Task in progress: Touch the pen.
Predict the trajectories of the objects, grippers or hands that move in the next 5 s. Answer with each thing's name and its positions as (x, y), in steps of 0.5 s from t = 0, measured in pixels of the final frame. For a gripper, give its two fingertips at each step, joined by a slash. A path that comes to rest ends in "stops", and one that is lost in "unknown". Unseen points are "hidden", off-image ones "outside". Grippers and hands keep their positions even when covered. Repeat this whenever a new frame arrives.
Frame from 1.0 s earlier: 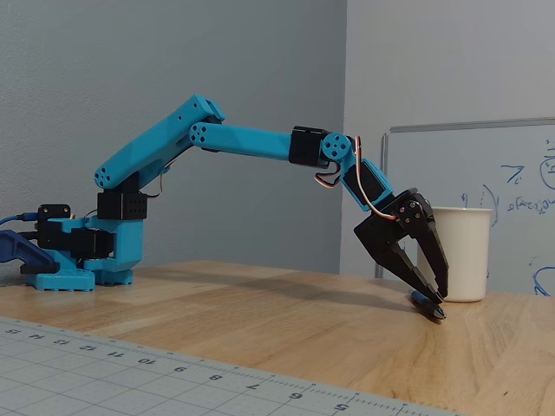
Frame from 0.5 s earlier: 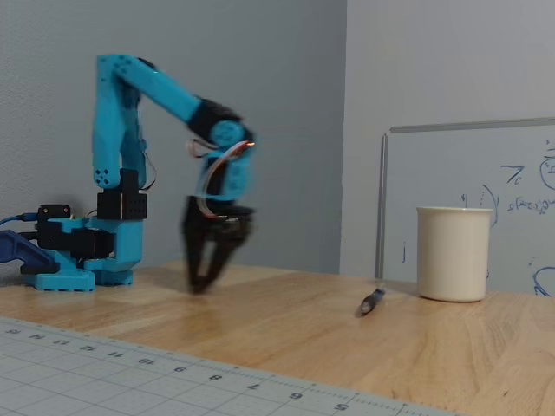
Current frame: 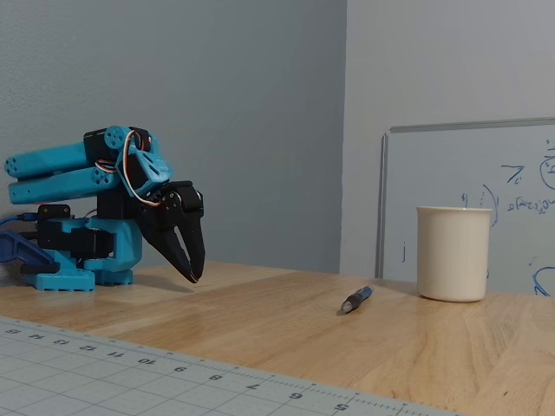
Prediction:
gripper: (198, 281)/(198, 281) (200, 279)/(200, 279) (200, 279)/(200, 279) (200, 279)/(200, 279) (200, 279)/(200, 279) (220, 226)/(220, 226) (247, 168)/(247, 168) (296, 158)/(296, 158) (330, 221)/(330, 221) (343, 253)/(343, 253) (352, 271)/(352, 271)

